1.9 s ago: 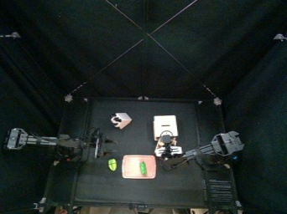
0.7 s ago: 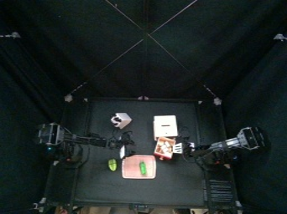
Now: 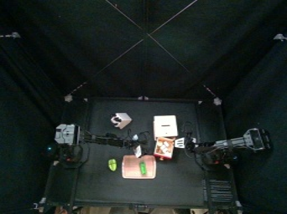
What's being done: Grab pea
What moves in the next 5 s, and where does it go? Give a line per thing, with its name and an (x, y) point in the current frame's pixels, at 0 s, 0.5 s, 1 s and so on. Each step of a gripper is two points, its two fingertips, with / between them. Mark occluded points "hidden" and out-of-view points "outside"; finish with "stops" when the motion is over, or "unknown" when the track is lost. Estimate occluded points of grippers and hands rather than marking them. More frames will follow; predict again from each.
red-fronted wooden drawer: (164, 148) (164, 148) (164, 148) (164, 146) (164, 144) (164, 143) (164, 143) (164, 142) (164, 141) (164, 138) (164, 134)
left gripper: (148, 147)/(146, 153) (149, 146)/(148, 150) (150, 144)/(149, 147) (150, 143)/(149, 146) (157, 125)/(159, 130) (159, 119)/(161, 124) (161, 117)/(160, 122) (162, 115)/(160, 119) stops
right gripper: (175, 143)/(179, 140) (173, 150)/(176, 147) (171, 156)/(174, 154) (171, 155)/(173, 153) (171, 153)/(173, 152) (169, 153)/(172, 151) (167, 152)/(169, 151) (164, 152)/(167, 151) (164, 150)/(167, 149) (165, 148)/(167, 146) (165, 143)/(168, 142)

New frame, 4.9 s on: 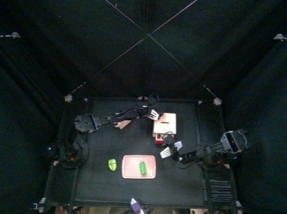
red-fronted wooden drawer: (164, 135) (164, 131) (164, 128) stops
left gripper: (163, 114)/(160, 118) (163, 114)/(160, 118) (163, 114)/(160, 118) (162, 113)/(158, 117) (156, 118)/(152, 123) (148, 128)/(146, 135) (138, 138)/(137, 146) (124, 143)/(122, 151) (120, 141)/(119, 149) (120, 139)/(119, 146) (120, 138)/(119, 146)
right gripper: (165, 144)/(168, 143) (166, 140)/(169, 139) (166, 137)/(169, 136) (165, 138)/(168, 137) (162, 142)/(165, 141) (160, 147)/(164, 145) (157, 152)/(162, 149) (151, 158)/(158, 153) (147, 163)/(155, 158) (143, 167)/(151, 161) (140, 167)/(149, 161)

